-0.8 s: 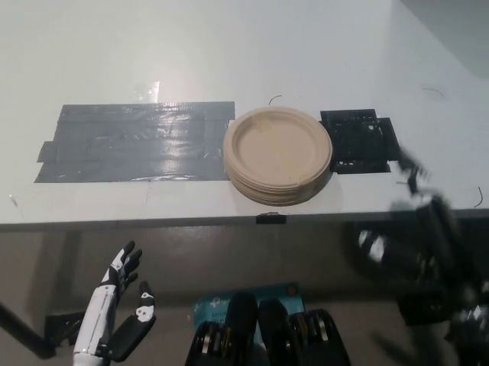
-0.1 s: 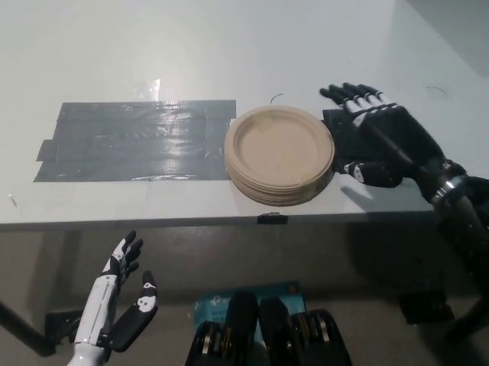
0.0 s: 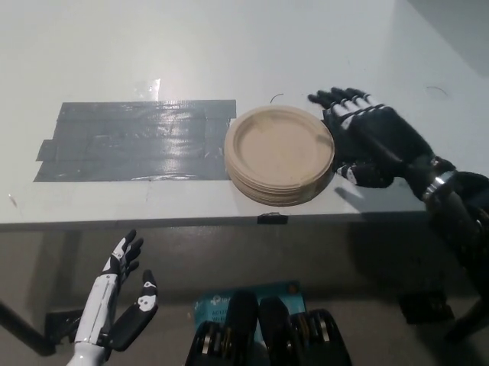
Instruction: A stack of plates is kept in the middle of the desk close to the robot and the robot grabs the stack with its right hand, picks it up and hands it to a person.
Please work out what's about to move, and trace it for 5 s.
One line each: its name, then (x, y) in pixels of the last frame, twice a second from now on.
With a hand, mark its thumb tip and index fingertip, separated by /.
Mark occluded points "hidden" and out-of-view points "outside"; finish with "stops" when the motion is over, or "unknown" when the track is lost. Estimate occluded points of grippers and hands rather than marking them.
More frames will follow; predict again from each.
stack of tan paper plates: (279, 156) (279, 156) (279, 156) (279, 156) (276, 153) (267, 141) (264, 135) (274, 115) (269, 106) (258, 66) hidden
left robot hand: (147, 271)/(134, 231) (151, 270)/(135, 230) (151, 266)/(136, 225) (152, 264)/(137, 224) (149, 265)/(137, 225) (147, 266)/(138, 225) (151, 272)/(139, 232) (154, 279)/(143, 239) (155, 286)/(144, 246) (153, 294)/(143, 253) (153, 295)/(143, 253)
right robot hand: (333, 167)/(309, 97) (321, 207)/(286, 147) (315, 207)/(282, 147) (311, 204)/(281, 145) (308, 194)/(279, 140) (294, 181)/(271, 136) (284, 178)/(268, 136) (275, 155)/(277, 113) (267, 148)/(272, 102) (250, 103)/(256, 59) (246, 129)/(248, 60)
human hand: outside outside outside outside outside outside outside (284, 4)/(284, 17) (282, 15)/(273, 53) (268, 33)/(255, 37) outside

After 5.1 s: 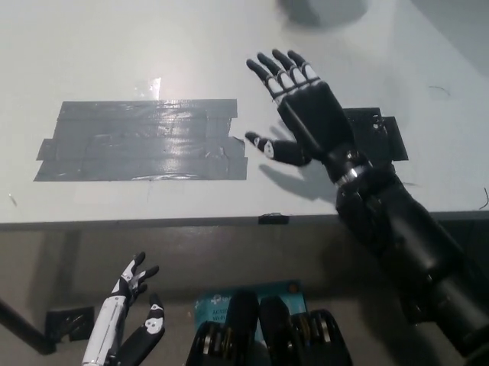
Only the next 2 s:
left robot hand: (154, 294)/(143, 253) (159, 285)/(142, 253) (143, 277)/(142, 247) (143, 262)/(143, 231) (143, 261)/(142, 230)
right robot hand: (246, 135)/(248, 62) (290, 212)/(300, 130) (316, 320)/(353, 235) (311, 322)/(345, 243) (307, 327)/(336, 250)

